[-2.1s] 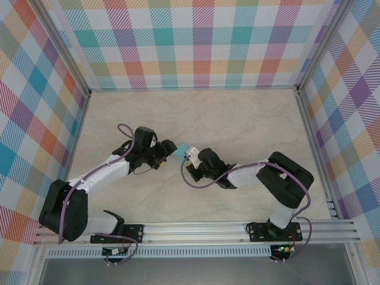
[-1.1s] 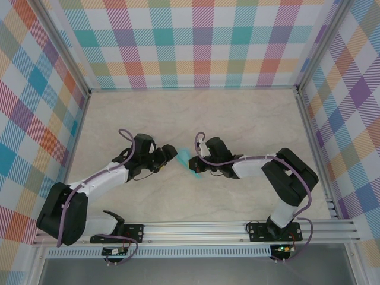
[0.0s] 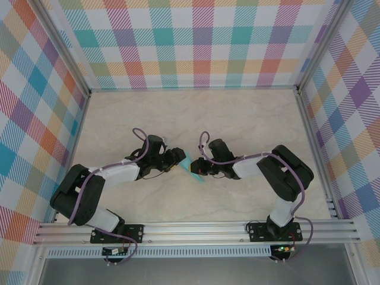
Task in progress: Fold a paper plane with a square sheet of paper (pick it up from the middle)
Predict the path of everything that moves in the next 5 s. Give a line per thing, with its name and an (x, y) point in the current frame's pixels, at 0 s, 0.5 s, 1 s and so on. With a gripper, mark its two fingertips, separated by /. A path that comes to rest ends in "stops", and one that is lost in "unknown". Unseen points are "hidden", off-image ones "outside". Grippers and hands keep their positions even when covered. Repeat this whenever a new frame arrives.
robot's left gripper: (178, 163)/(186, 157) (181, 165)/(188, 159) (183, 167)/(190, 162) (186, 167)/(192, 162) stops
robot's right gripper: (190, 169)/(190, 169) (191, 171)/(191, 171) (191, 171)/(191, 171) (191, 170)/(191, 170) (192, 171)/(192, 171) (192, 171)/(192, 171) (191, 171)/(192, 171) (191, 171)/(191, 171) (192, 171)/(193, 172) (195, 173)/(197, 174) (198, 175)/(198, 175)

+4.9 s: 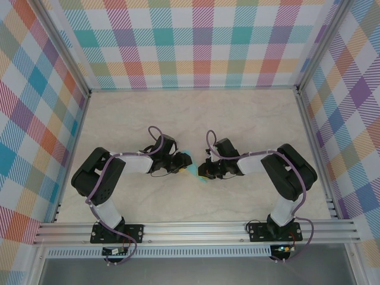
robot's right gripper: (197, 174)/(198, 175) (199, 175)/(199, 175) (198, 175)/(198, 176) (198, 175)/(199, 176) (200, 177)/(201, 178) (202, 178)/(204, 179) (197, 175)/(199, 176) (197, 178)/(198, 178) (199, 179)/(200, 180) (200, 180)/(200, 180) (205, 185)/(205, 185)

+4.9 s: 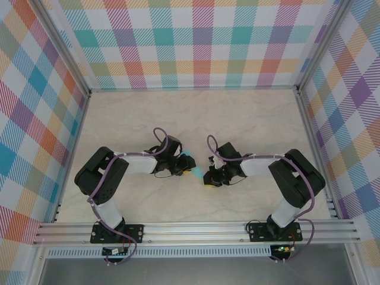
robot's left gripper: (190, 169)/(195, 167) (190, 169)/(195, 167) (190, 169)/(195, 167) (190, 169)/(195, 167) (190, 169)/(195, 167) (190, 169)/(195, 167) (187, 163)/(193, 162) (183, 162)/(189, 161) (174, 157)/(179, 155) (183, 150)/(187, 149) (192, 166)/(193, 166)
robot's right gripper: (203, 184)/(204, 185) (197, 172)/(198, 172) (198, 176)/(198, 176) (203, 183)/(203, 183) (197, 173)/(197, 173) (198, 176)/(198, 176) stops

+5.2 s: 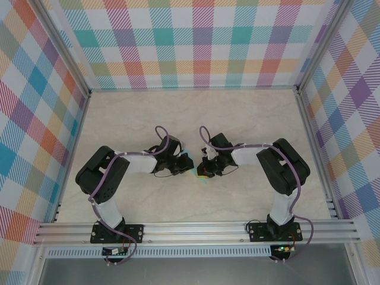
robot's left gripper: (193, 168)/(194, 167) (189, 165)/(189, 165) (176, 158)/(176, 157) (176, 158)/(177, 157) (176, 158)/(177, 157) (177, 157)/(177, 157) (174, 157)/(178, 155) (169, 154)/(180, 151) (181, 158)/(194, 158) (181, 162)/(191, 162) (181, 164)/(185, 164)
robot's right gripper: (198, 178)/(198, 178) (198, 178)/(198, 178) (198, 177)/(198, 177) (190, 167)/(190, 167) (189, 171)/(189, 171) (199, 181)/(199, 181) (207, 179)/(212, 179) (217, 164)/(236, 166) (223, 163)/(243, 165) (225, 163)/(245, 166) (226, 164)/(246, 167)

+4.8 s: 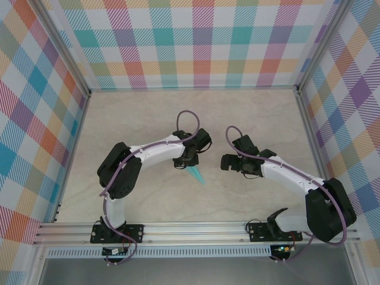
turquoise folded paper plane: (190, 164) (189, 165) (196, 158) (203, 158) (200, 163) stops
robot's left gripper: (181, 163)/(187, 162) (183, 163)/(183, 163) (187, 148)/(187, 148) (196, 154)/(196, 154) (193, 161)/(193, 161) stops
robot's right gripper: (226, 164)/(246, 167) (226, 165)/(247, 167) (228, 156)/(248, 161) (214, 156)/(230, 161) (204, 162)/(212, 165) (195, 160)/(203, 163) (198, 162)/(208, 165) (198, 164)/(208, 166) (196, 171)/(206, 173) (193, 172)/(203, 173) (197, 172)/(204, 173)

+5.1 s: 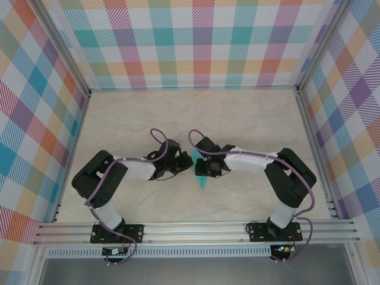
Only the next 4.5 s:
turquoise folded paper plane: (200, 164) (200, 164) (200, 165) (202, 165) (202, 164) (201, 159) (201, 148) (201, 137) (200, 134) (199, 135)
robot's left gripper: (192, 162)/(192, 162) (192, 162)/(192, 162) (192, 162)/(192, 162) (183, 161)/(189, 157) (157, 162)/(171, 153) (143, 170)/(161, 159) (138, 169)/(156, 159) (139, 171)/(158, 161) (140, 171)/(159, 161) (136, 157)/(156, 148)
robot's right gripper: (198, 172)/(204, 173) (198, 169)/(204, 169) (198, 173)/(203, 174) (202, 175)/(205, 175) (202, 174)/(204, 174) (200, 166)/(201, 167) (199, 142)/(200, 142) (201, 144)/(202, 144) (199, 143)/(203, 143) (203, 119)/(225, 121)

